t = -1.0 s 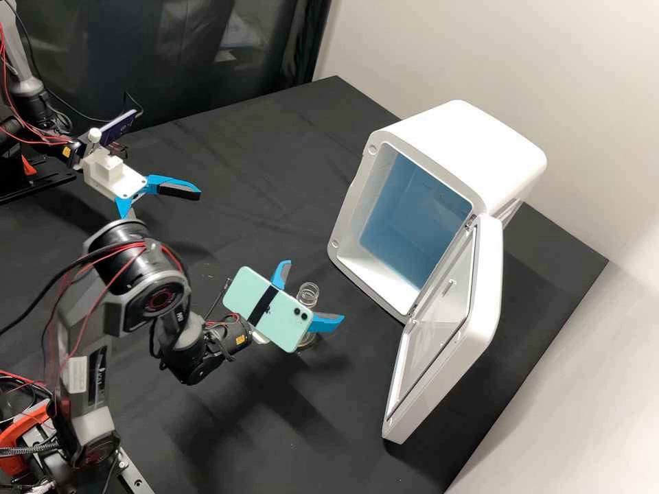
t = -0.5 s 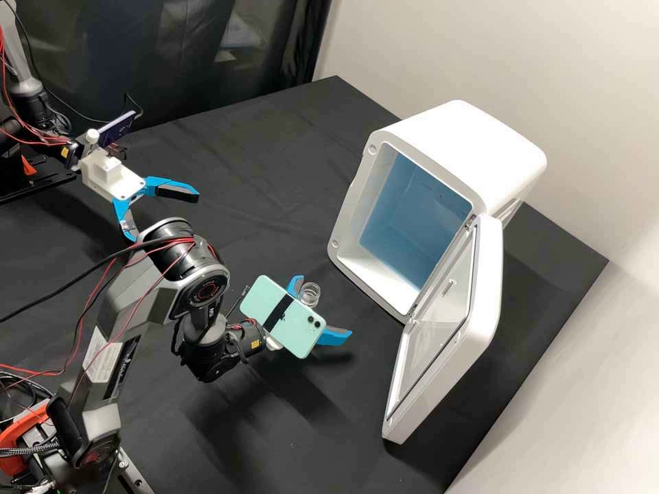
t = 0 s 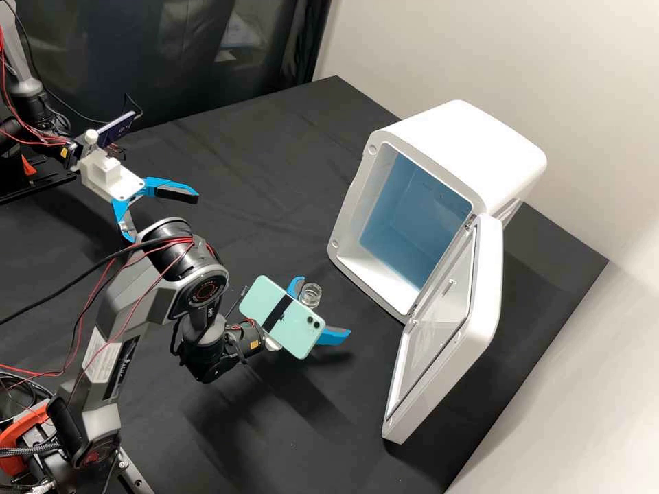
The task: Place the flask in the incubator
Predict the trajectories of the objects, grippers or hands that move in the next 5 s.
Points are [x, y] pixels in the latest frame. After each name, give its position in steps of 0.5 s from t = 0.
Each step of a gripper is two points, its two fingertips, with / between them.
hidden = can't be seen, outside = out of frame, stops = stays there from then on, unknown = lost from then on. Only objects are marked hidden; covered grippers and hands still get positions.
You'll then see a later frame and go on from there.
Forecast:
clear glass flask: [304, 319] [304, 319] [304, 319] [305, 320] [332, 303] [364, 282] [391, 263] [400, 250] [409, 237] stops
robot's right gripper: [341, 328]/[313, 294] [338, 325]/[311, 292] [337, 324]/[309, 291] [337, 325]/[309, 291] [349, 328]/[323, 291] [377, 311]/[352, 272] [409, 283]/[385, 245] [438, 262]/[414, 226] [447, 248]/[423, 216] [449, 247]/[426, 215] [453, 250]/[430, 219]

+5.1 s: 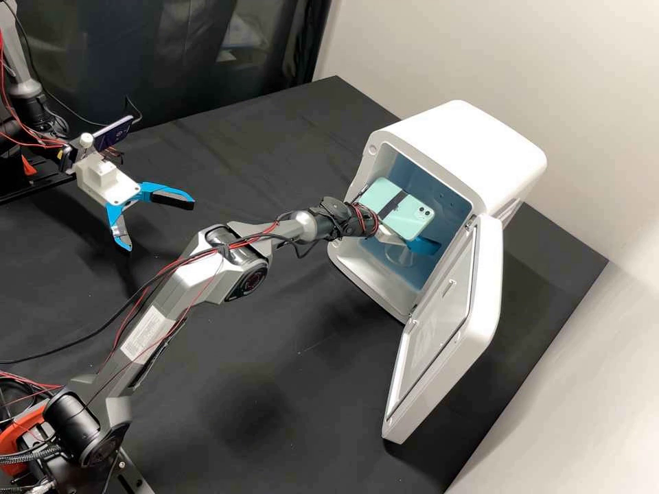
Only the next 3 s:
clear glass flask: [406, 239] [403, 243] [400, 251] [399, 253] [397, 254] [393, 253] [389, 252]
robot's right gripper: [440, 249]/[417, 220] [441, 263]/[409, 221] [438, 268]/[407, 226] [438, 268]/[407, 226] [437, 270]/[406, 228] [419, 281]/[392, 236] [399, 269]/[366, 227]

